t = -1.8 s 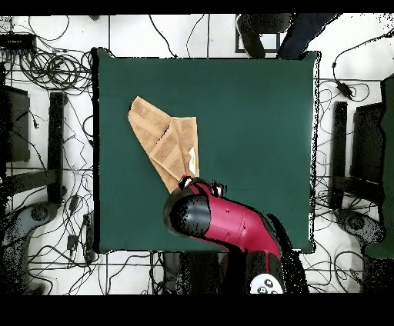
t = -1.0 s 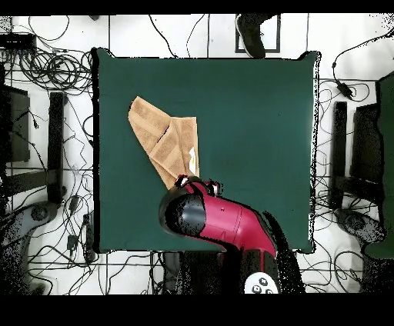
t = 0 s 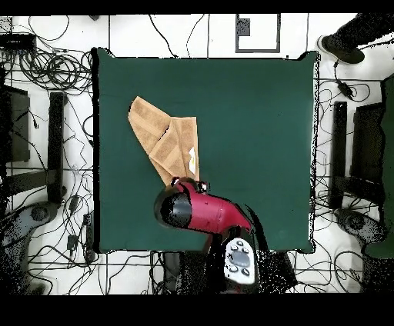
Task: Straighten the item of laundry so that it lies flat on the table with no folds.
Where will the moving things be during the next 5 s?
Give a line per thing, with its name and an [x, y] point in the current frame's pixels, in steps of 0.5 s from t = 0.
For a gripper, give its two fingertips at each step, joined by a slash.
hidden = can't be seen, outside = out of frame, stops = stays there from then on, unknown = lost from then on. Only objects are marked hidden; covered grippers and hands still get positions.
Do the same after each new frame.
gripper: [189, 180]/[201, 182] [179, 185]/[190, 187] [175, 181]/[186, 183] [175, 177]/[187, 178] [175, 173]/[186, 174] [175, 172]/[186, 173] [175, 172]/[186, 173] [178, 171]/[181, 171] [180, 170]/[180, 170] [180, 170]/[180, 170] [180, 165]/[180, 165]

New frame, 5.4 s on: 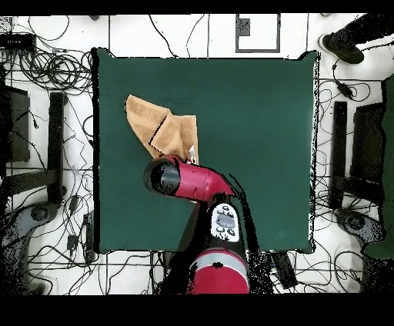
tan towel: [168, 143] [167, 143] [164, 144] [159, 148] [154, 153] [150, 166] [147, 178] [156, 183] [173, 177] [188, 168] [198, 162]
gripper: [180, 161]/[180, 161] [178, 155]/[178, 155] [163, 156]/[163, 156] [137, 170]/[137, 170] [127, 182]/[127, 182] [121, 193]/[121, 193] [120, 213]/[120, 213] [161, 219]/[161, 219] [195, 207]/[195, 207] [218, 177]/[218, 177] [228, 165]/[228, 165]

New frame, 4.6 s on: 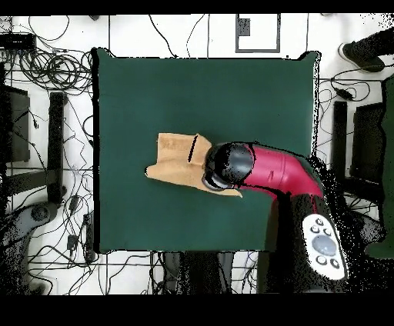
tan towel: [192, 165] [200, 161] [209, 156] [221, 153] [231, 155] [229, 154] [207, 144] [175, 131] [161, 129] [173, 133] [217, 144]
gripper: [224, 168]/[224, 168] [228, 169]/[228, 169] [234, 165]/[234, 165] [241, 157]/[241, 157] [245, 156]/[245, 157] [238, 152]/[238, 152] [212, 147]/[212, 147] [172, 133]/[172, 133] [150, 132]/[150, 132] [173, 145]/[173, 145] [237, 156]/[237, 156]

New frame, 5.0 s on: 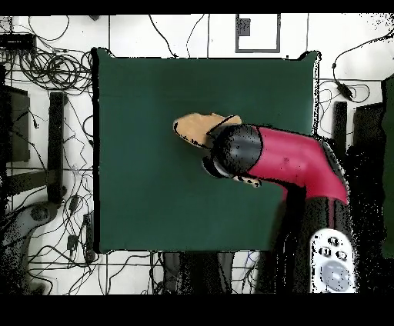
tan towel: [217, 144] [254, 154] [264, 160] [265, 163] [278, 178] [286, 183] [275, 179] [254, 164] [234, 155] [225, 155] [219, 159]
gripper: [237, 156]/[237, 156] [280, 166]/[280, 166] [281, 173]/[281, 173] [280, 173]/[280, 173] [295, 183]/[295, 183] [305, 185]/[305, 185] [286, 179]/[286, 179] [262, 162]/[262, 162] [247, 154]/[247, 154] [241, 157]/[241, 157] [220, 158]/[220, 158]

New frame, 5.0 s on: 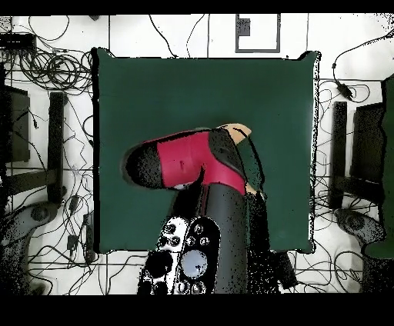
tan towel: [219, 159] [214, 171] [207, 175] [203, 175] [203, 173] [202, 172] [202, 172] [200, 172] [204, 165] [212, 157] [214, 153]
gripper: [219, 158]/[219, 158] [203, 168]/[203, 168] [188, 179]/[188, 179] [183, 182]/[183, 182] [185, 173]/[185, 173] [182, 165]/[182, 165] [181, 166]/[181, 166] [181, 167]/[181, 167] [189, 163]/[189, 163] [243, 143]/[246, 158] [274, 151]/[277, 168]

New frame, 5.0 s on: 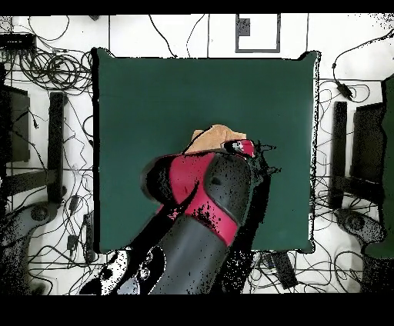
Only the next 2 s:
gripper: [273, 151]/[277, 167] [290, 150]/[294, 166] outside outside outside

